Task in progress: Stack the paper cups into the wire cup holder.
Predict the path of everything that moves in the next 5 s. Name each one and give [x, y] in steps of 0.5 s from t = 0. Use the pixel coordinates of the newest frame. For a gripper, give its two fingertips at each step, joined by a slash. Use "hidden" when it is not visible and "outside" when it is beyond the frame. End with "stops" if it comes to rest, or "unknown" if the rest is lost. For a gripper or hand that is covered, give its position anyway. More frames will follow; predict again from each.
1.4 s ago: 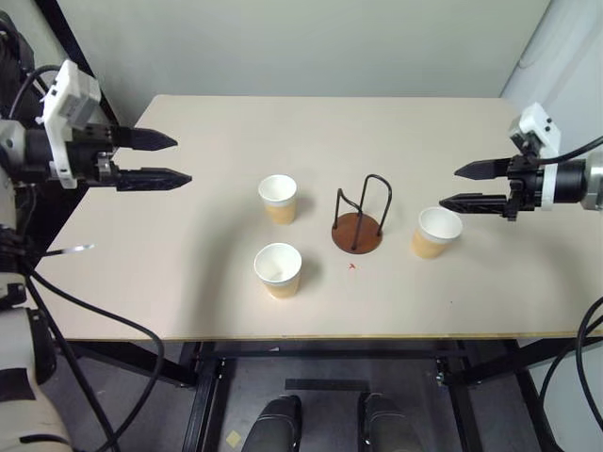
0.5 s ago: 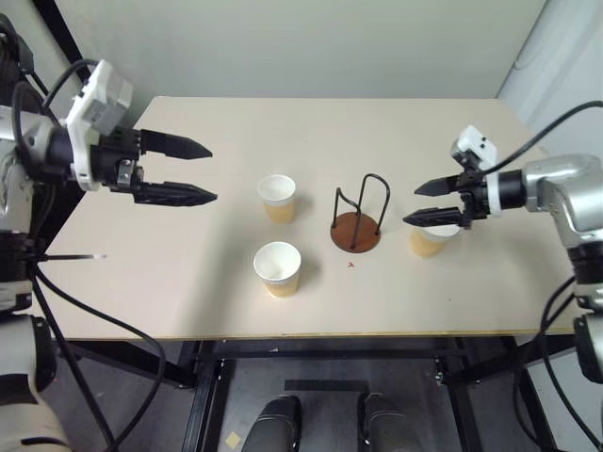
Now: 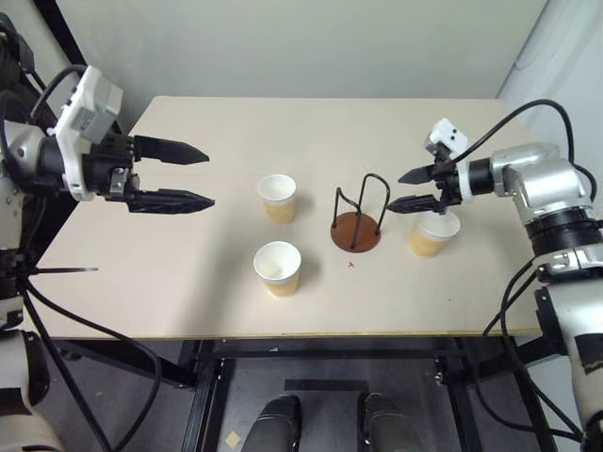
wire cup holder with wooden base: [359, 217] [360, 222] [361, 228] [354, 240] [349, 255] stops
tan and white paper cup: [433, 233] [433, 233] [433, 233] [432, 233] [432, 233] [433, 233] [433, 233] [435, 233] [439, 218] [394, 197] [377, 201]
left gripper: [210, 159]/[216, 202] [214, 168]/[219, 211] [219, 176]/[221, 220] [231, 186]/[230, 232] [241, 193]/[237, 239] [243, 186]/[240, 232] [245, 179]/[243, 223] [240, 179]/[237, 225] [230, 177]/[229, 223] [228, 178]/[226, 226] [228, 182]/[226, 229]
right gripper: [397, 181]/[385, 207] [392, 193]/[385, 211] [386, 206]/[384, 215] [376, 220]/[375, 226] [368, 230]/[366, 243] [390, 225]/[390, 250] [417, 219]/[417, 256] [428, 227]/[427, 253] [441, 218]/[435, 233] [405, 200]/[396, 218] [387, 208]/[381, 224]

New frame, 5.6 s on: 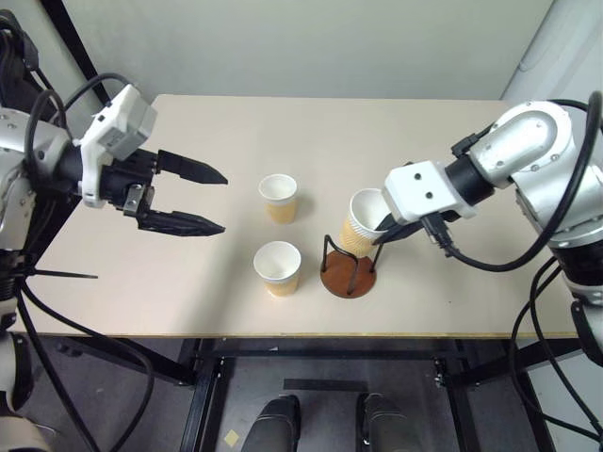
wire cup holder with wooden base: [351, 258] [351, 258] [351, 258] [351, 258] [352, 258] [352, 258] [353, 257] [356, 258] [362, 260] [368, 261] [373, 262]
tan and white paper cup: [366, 222] [353, 252] [354, 252] [354, 252] [355, 252] [355, 252] [356, 252] [359, 252] [365, 254] [372, 255] [378, 255]
tan and white paper cup: [278, 268] [278, 268] [278, 268] [279, 268] [280, 265] [280, 259] [280, 253] [289, 211] [321, 178] [357, 186] [386, 196]
tan and white paper cup: [279, 199] [279, 199] [280, 198] [279, 198] [280, 198] [281, 198] [282, 198] [286, 198] [293, 198] [299, 197] [303, 197]
left gripper: [228, 183]/[226, 230] [228, 183]/[226, 230] [246, 214]/[235, 263] [261, 244]/[240, 291] [269, 252]/[247, 292] [269, 253]/[257, 281] [269, 255]/[267, 270] [278, 213]/[282, 226] [308, 177]/[312, 192] [346, 185]/[347, 200] [376, 196]/[375, 211]
right gripper: [375, 230]/[371, 244] [349, 212]/[373, 263] [349, 183]/[364, 237] [361, 166]/[373, 221] [373, 165]/[383, 218] [376, 166]/[385, 218] [380, 166]/[387, 218] [389, 178]/[395, 228] [419, 182]/[415, 228] [468, 162]/[451, 209] [503, 155]/[476, 203]

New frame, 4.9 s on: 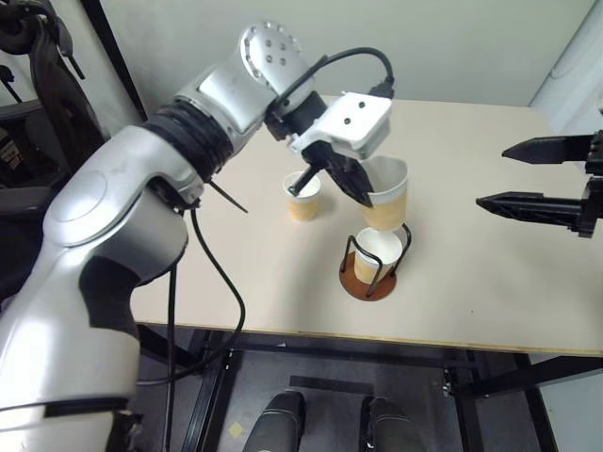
wire cup holder with wooden base: [372, 262] [375, 264] [379, 263] [382, 264] [386, 264] stops
tan and white paper cup: [377, 255] [381, 256] [384, 256] [388, 257] [391, 258] stops
tan and white paper cup: [383, 193] [396, 208] [392, 217] [392, 228] [394, 248] stops
tan and white paper cup: [302, 197] [305, 197] [305, 197] [308, 198] [312, 198] [313, 198] [313, 198] [315, 199] [315, 198] [314, 198] [324, 174]
left gripper: [374, 193]/[373, 208] [384, 208]/[383, 223] [382, 217]/[379, 231] [382, 226]/[379, 239] [408, 214]/[379, 249] [366, 172]/[342, 218] [324, 172]/[305, 212] [319, 190]/[296, 220] [318, 197]/[298, 222] [318, 202]/[303, 222] [319, 181]/[316, 194]
right gripper: [500, 154]/[475, 202] [512, 159]/[481, 207] [520, 162]/[489, 209] [519, 161]/[487, 208] [520, 160]/[488, 208] [497, 142]/[471, 192] [484, 133]/[462, 184] [475, 131]/[458, 184] [474, 137]/[458, 188] [475, 144]/[459, 194] [476, 150]/[461, 200]

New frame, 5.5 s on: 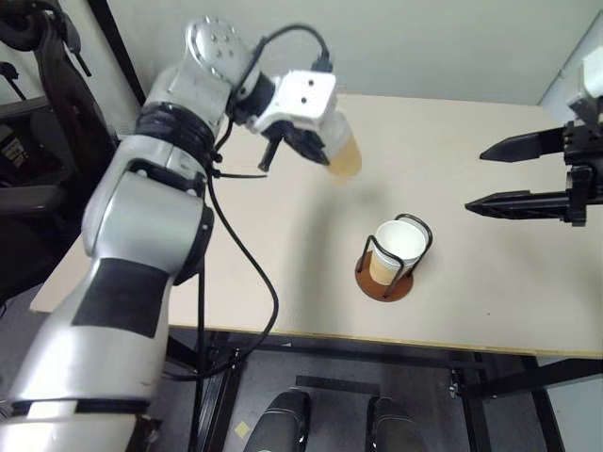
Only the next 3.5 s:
tan and white paper cup: [337, 144] [363, 155] [381, 179] [399, 202] [408, 208] [409, 215] [406, 227] [406, 246]
left gripper: [327, 151]/[330, 165] [351, 159]/[352, 174] [368, 181]/[367, 196] [386, 202]/[382, 218] [394, 208]/[390, 223] [397, 214]/[391, 229] [394, 221]/[387, 235] [482, 181]/[443, 232]
right gripper: [479, 157]/[464, 206] [495, 164]/[477, 213] [517, 168]/[494, 219] [539, 172]/[511, 225] [541, 175]/[510, 228] [541, 181]/[510, 233] [545, 182]/[514, 234] [537, 174]/[506, 228]

